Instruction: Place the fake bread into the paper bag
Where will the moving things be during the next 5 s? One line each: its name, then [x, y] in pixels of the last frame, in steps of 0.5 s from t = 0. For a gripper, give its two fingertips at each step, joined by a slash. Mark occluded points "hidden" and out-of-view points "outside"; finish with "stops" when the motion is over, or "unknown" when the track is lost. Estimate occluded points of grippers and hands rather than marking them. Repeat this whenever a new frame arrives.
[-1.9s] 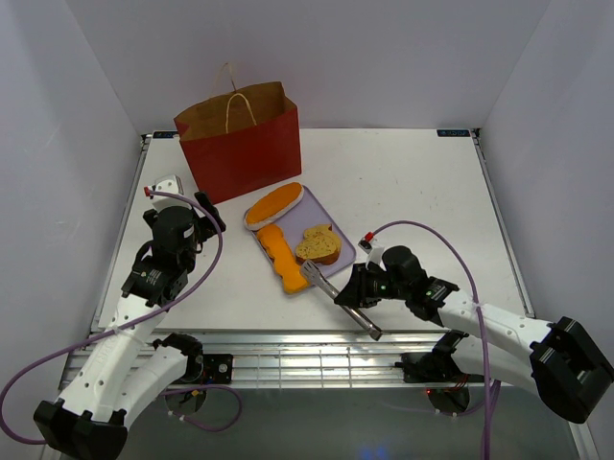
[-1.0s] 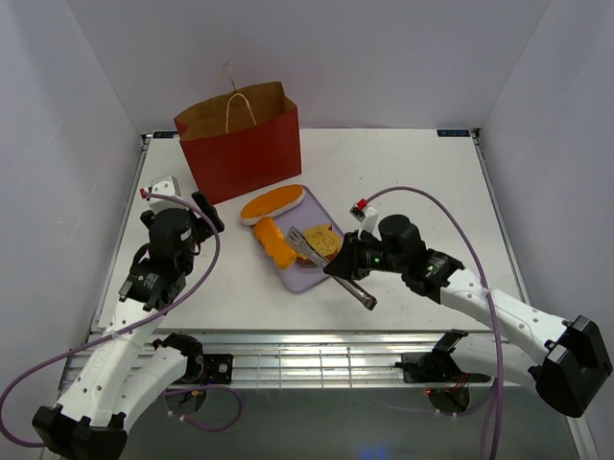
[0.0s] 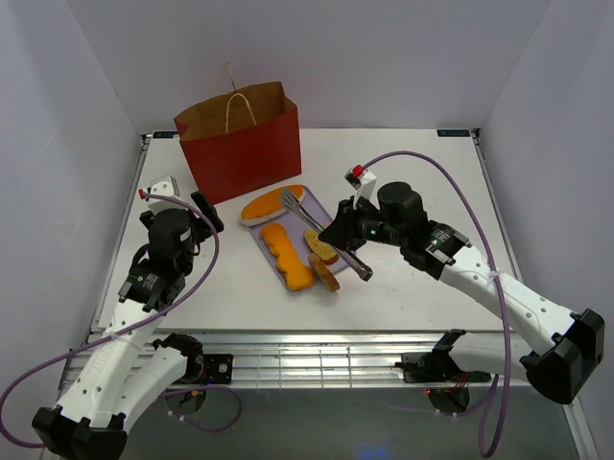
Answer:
metal tongs: [325, 234] [339, 266] [344, 273] [354, 290] [358, 298] [354, 302] [352, 304] [350, 298] [344, 278] [315, 227] [278, 181]
seeded bread slice: [323, 272] [317, 281] [316, 283] [316, 283] [316, 283] [314, 282] [311, 283] [307, 277] [301, 254] [270, 202] [233, 157]
robot's left gripper: [179, 220]/[212, 208] [180, 220]/[213, 208] [180, 220]/[213, 208] [181, 220]/[213, 208] [181, 220]/[214, 208] [182, 220]/[214, 208] [182, 220]/[215, 208] [182, 220]/[215, 208] [182, 220]/[215, 208] [176, 221]/[208, 208] [151, 232]/[181, 210]
robot's right gripper: [319, 236]/[322, 234] [332, 274]/[338, 271] [334, 276]/[344, 271] [346, 294]/[357, 290] [350, 301]/[362, 296] [346, 305]/[356, 301] [346, 306]/[350, 304] [345, 299]/[348, 297] [339, 278]/[342, 277] [308, 223]/[311, 222] [265, 165]/[267, 164]

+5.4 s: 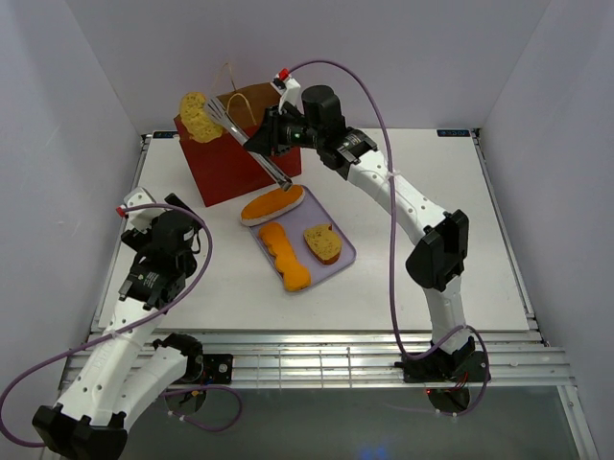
metal tongs: [247, 142] [248, 137] [244, 135] [248, 134] [257, 132] [282, 156] [327, 227] [347, 264] [345, 271] [335, 263] [322, 254]
robot's left gripper: [154, 233]/[183, 211] [158, 233]/[186, 211] [159, 233]/[188, 211] [160, 233]/[189, 211] [160, 233]/[188, 211] [157, 233]/[186, 211] [160, 232]/[189, 212] [165, 230]/[195, 211] stops
robot's right gripper: [245, 145]/[248, 144] [245, 137]/[248, 136] [241, 140]/[246, 139] [239, 140]/[247, 138] [245, 140]/[253, 137] [279, 162]/[287, 155] [325, 242]/[336, 235] [343, 272]/[356, 264] [335, 276]/[348, 269] [325, 268]/[338, 261] [315, 259]/[329, 252]

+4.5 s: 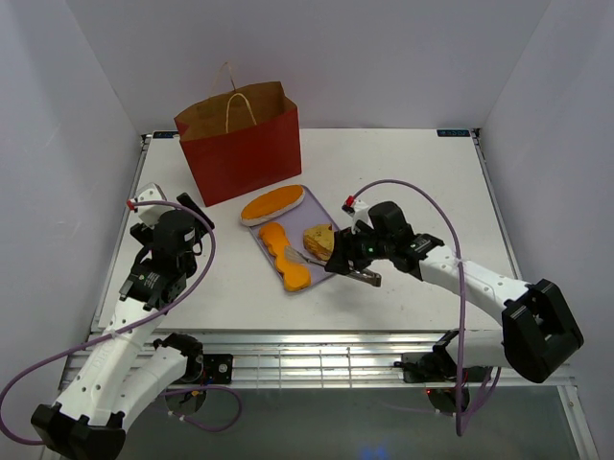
metal tongs: [335, 263] [321, 253] [312, 251] [307, 249] [306, 246] [295, 217] [277, 172] [266, 122] [289, 86] [283, 79] [278, 83]
long ridged orange bread: [284, 257] [284, 257] [285, 256] [285, 255] [286, 253] [270, 220] [244, 169] [237, 110] [263, 66] [258, 56] [253, 59]
robot's right gripper: [325, 268]/[338, 261] [315, 259]/[329, 252] [306, 255]/[320, 247] [301, 256]/[313, 248] [301, 254]/[312, 247] [294, 228]/[303, 222] [274, 180]/[284, 173] [262, 125]/[273, 121] [284, 91]/[297, 89] [280, 76]/[293, 73] [274, 85]/[287, 81]

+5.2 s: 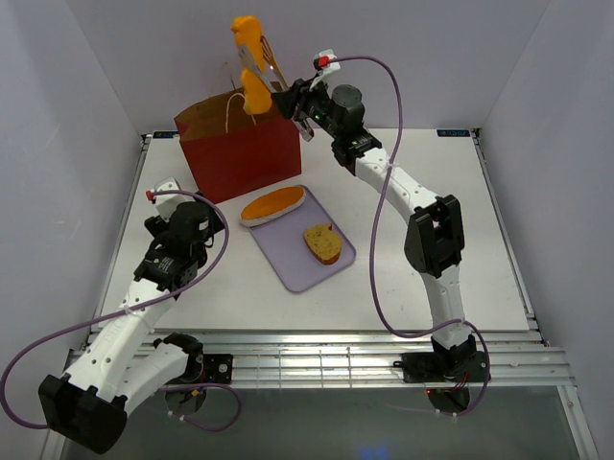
metal tongs: [276, 88] [272, 101] [271, 116] [268, 117] [278, 106] [316, 133] [371, 195] [380, 231] [375, 235] [371, 237] [369, 239]
long ridged orange bread: [251, 65] [249, 81] [239, 99] [255, 119] stops
robot's right gripper: [273, 94]/[285, 90] [270, 108]/[282, 103] [267, 123]/[279, 117] [264, 125]/[276, 118] [271, 113]/[285, 105] [308, 129]/[324, 120] [364, 202]/[383, 198] [372, 232]/[390, 231] [366, 235]/[385, 234] [362, 237]/[383, 236] [360, 234]/[383, 233]

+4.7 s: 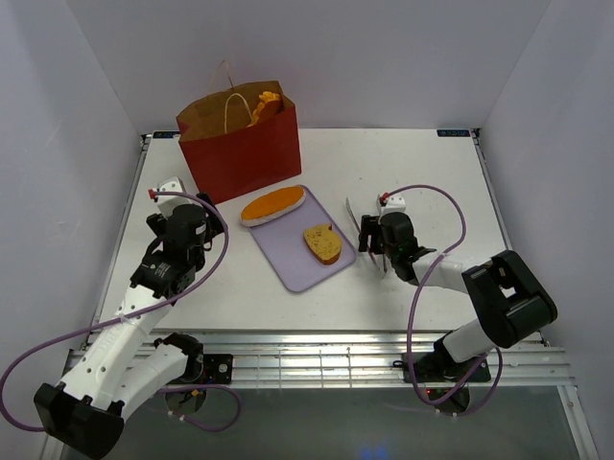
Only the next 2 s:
robot's right gripper: [361, 235]/[383, 234] [359, 233]/[382, 232] [356, 193]/[385, 191] [374, 212]/[404, 210] [381, 218]/[411, 217]

